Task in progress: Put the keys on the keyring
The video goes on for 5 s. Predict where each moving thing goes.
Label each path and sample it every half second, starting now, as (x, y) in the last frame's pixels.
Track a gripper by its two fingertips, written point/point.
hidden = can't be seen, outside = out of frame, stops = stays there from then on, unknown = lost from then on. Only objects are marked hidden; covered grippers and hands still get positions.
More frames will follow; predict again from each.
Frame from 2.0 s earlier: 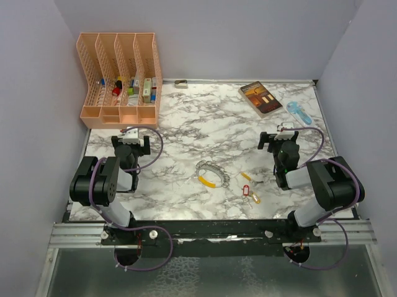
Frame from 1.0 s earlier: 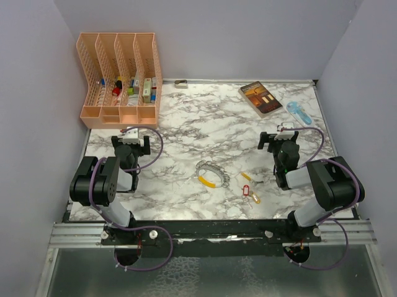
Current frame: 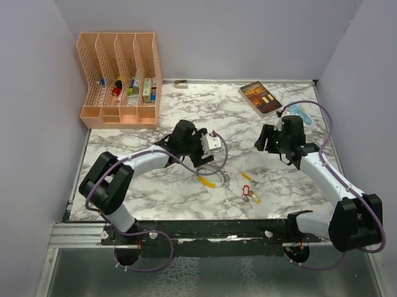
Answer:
large metal keyring with yellow sleeve: (212, 174) (212, 174) (212, 174) hidden hidden hidden (215, 154) (213, 155) (211, 156) (210, 155) (210, 152)
robot's left gripper: (205, 142)/(209, 159) (218, 168)/(218, 182) (224, 175)/(223, 189) (225, 181)/(224, 187) (223, 182)/(223, 182) (220, 164)/(220, 165) (220, 147)/(220, 147) (219, 148)/(219, 148) (219, 149)/(219, 149) (212, 140)/(212, 141) (210, 139)/(210, 140)
robot's right gripper: (256, 144)/(268, 146) (257, 150)/(268, 152) (258, 152)/(267, 154) (259, 152)/(266, 154) (259, 153)/(266, 155) (257, 155)/(263, 156) (248, 151)/(253, 150) (246, 147)/(250, 144) (247, 147)/(252, 145) (254, 161)/(258, 162) (254, 177)/(258, 177)

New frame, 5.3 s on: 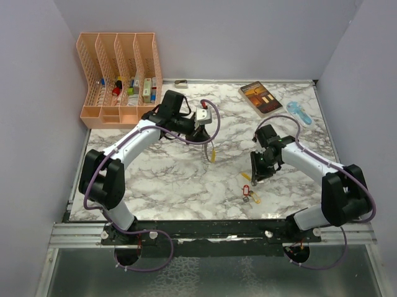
key with yellow tag: (249, 179) (247, 178) (242, 176) (241, 175) (241, 175) (241, 177) (242, 179) (242, 179) (242, 179) (240, 177) (234, 167)
robot's right gripper: (253, 180)/(258, 180) (250, 179)/(254, 178) (246, 176)/(249, 176) (243, 171)/(246, 170) (241, 172)/(245, 172) (241, 174)/(244, 174) (242, 176)/(244, 176) (243, 171)/(252, 172) (244, 180)/(250, 181) (239, 181)/(244, 181) (233, 165)/(238, 164)

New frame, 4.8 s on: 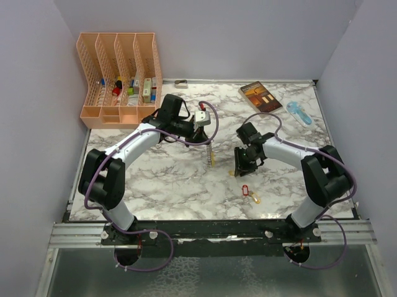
large metal keyring with yellow sleeve: (210, 153) (208, 150) (202, 144) (206, 146) (205, 146) (203, 144) (202, 144) (201, 144) (203, 148) (204, 151) (201, 158)
key with yellow tag: (236, 173) (232, 157) (232, 157) (232, 156) (231, 156) (232, 157) (234, 158) (235, 157) (238, 160) (235, 155) (222, 154)
robot's left gripper: (210, 142)/(210, 142) (206, 139)/(206, 139) (202, 132)/(202, 133) (201, 133)/(201, 133) (201, 132)/(201, 133) (200, 133)/(200, 133) (200, 133)/(200, 133) (200, 133)/(200, 133) (200, 133)/(200, 133) (199, 141)/(199, 142) (200, 150)/(199, 151)
robot's right gripper: (236, 174)/(241, 174) (232, 158)/(237, 156) (234, 156)/(239, 156) (234, 155)/(241, 154) (232, 154)/(238, 153) (233, 154)/(237, 154) (235, 156)/(240, 155) (237, 159)/(240, 158) (239, 159)/(240, 159) (235, 147)/(236, 147) (221, 147)/(222, 147)

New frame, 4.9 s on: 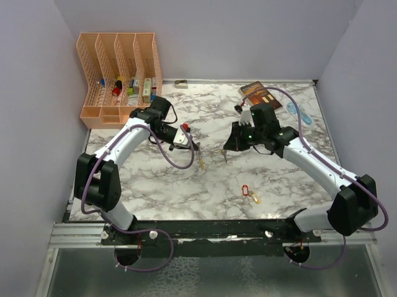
key with yellow tag: (224, 155) (215, 153) (224, 164) (226, 166) stops
robot's left gripper: (199, 149)/(199, 149) (203, 155)/(203, 156) (204, 153)/(204, 153) (202, 150)/(202, 150) (202, 149)/(202, 150) stops
robot's right gripper: (224, 147)/(225, 147) (217, 149)/(217, 148) (221, 155)/(222, 154) (230, 167)/(231, 167) (223, 166)/(230, 163) (224, 167)/(230, 165) (232, 145)/(243, 144) (228, 159)/(238, 157) (224, 170)/(230, 168) (225, 170)/(230, 169) (222, 166)/(227, 165)

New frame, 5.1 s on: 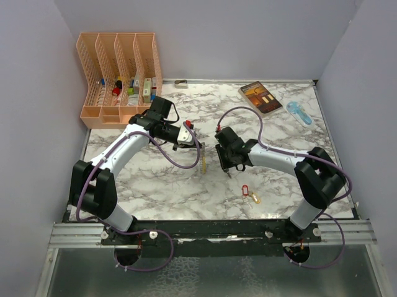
large metal keyring with yellow sleeve: (202, 158) (203, 156) (203, 157) (202, 159) (202, 164) stops
key with yellow tag: (226, 168) (224, 166) (223, 164) (226, 160) (221, 154) (207, 156) (207, 157) (207, 158) stops
robot's left gripper: (202, 146)/(202, 147) (202, 146)/(202, 147) (202, 146)/(202, 146) (201, 146)/(201, 147) (200, 154)/(200, 154) stops
robot's right gripper: (222, 165)/(227, 164) (223, 167)/(226, 166) (226, 165)/(227, 165) (228, 156)/(229, 156) (218, 150)/(219, 150) (208, 152)/(209, 152) (208, 152)/(209, 152) (208, 153)/(208, 153) (208, 153)/(208, 153) (206, 155)/(207, 155) (206, 156)/(206, 155)

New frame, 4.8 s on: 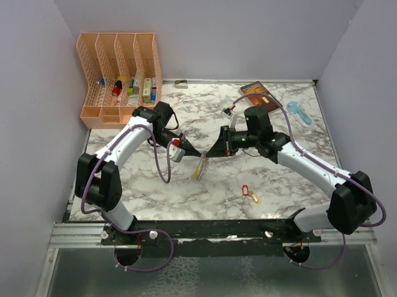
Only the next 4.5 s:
large metal keyring with yellow sleeve: (201, 166) (201, 166) (202, 166) (203, 165) (203, 165) (203, 164) (203, 163) (207, 162) stops
robot's left gripper: (201, 155)/(201, 156) (201, 157)/(201, 157) (202, 155)/(202, 155) (203, 154)/(203, 155) (204, 153)/(204, 153) (206, 152)/(205, 152) (207, 150)/(206, 150) (208, 150)/(208, 150) stops
robot's right gripper: (206, 155)/(207, 155) (205, 155)/(206, 155) (205, 154)/(205, 154) (203, 152)/(203, 152) (202, 151)/(202, 151) (201, 150)/(202, 150) (200, 149)/(203, 150) (201, 146)/(206, 148) stops

